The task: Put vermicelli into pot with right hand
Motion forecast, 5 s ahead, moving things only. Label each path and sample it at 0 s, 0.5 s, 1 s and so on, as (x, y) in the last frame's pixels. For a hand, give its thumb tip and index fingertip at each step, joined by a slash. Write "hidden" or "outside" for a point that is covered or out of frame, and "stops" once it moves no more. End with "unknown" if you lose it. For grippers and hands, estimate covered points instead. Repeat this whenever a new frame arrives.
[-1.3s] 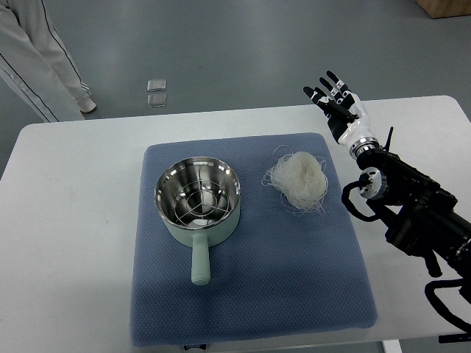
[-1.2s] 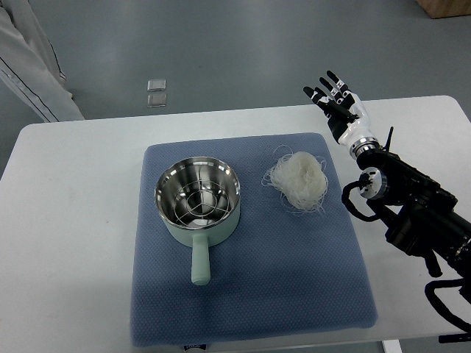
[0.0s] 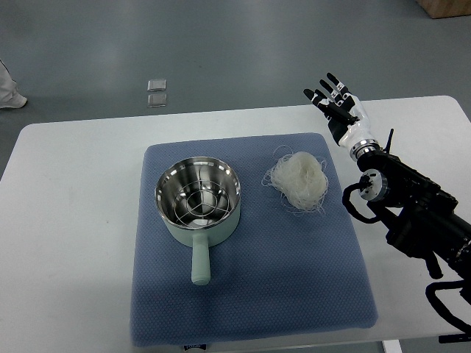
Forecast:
white vermicelli bundle: (299, 180) (299, 180) (299, 180) (299, 180) (299, 180) (297, 184) (298, 185) (297, 185) (290, 160) (250, 141) (201, 136)
right robot hand: (305, 91)/(328, 74) (303, 85)/(325, 58) (300, 114)/(297, 69) (312, 169)/(277, 128) (319, 187)/(279, 152) (310, 200)/(272, 165) (304, 197)/(277, 167) (298, 191)/(282, 166) (289, 165)/(277, 138) (250, 143)/(236, 115) (203, 137)/(186, 107)

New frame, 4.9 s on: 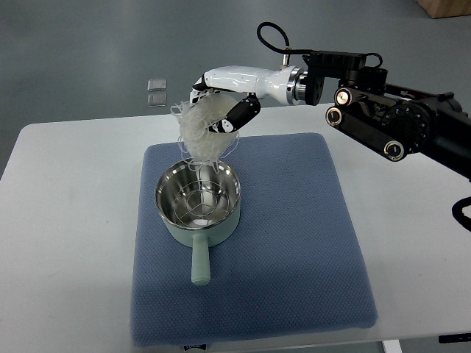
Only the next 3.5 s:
white vermicelli bundle: (207, 127) (177, 173) (177, 189) (184, 197) stops
right robot hand: (209, 129)/(192, 99) (178, 172)/(159, 144) (181, 189)/(153, 157) (191, 193)/(153, 153) (197, 159)/(163, 109) (217, 102)/(210, 44) (265, 91)/(274, 51) (313, 81)/(337, 59)

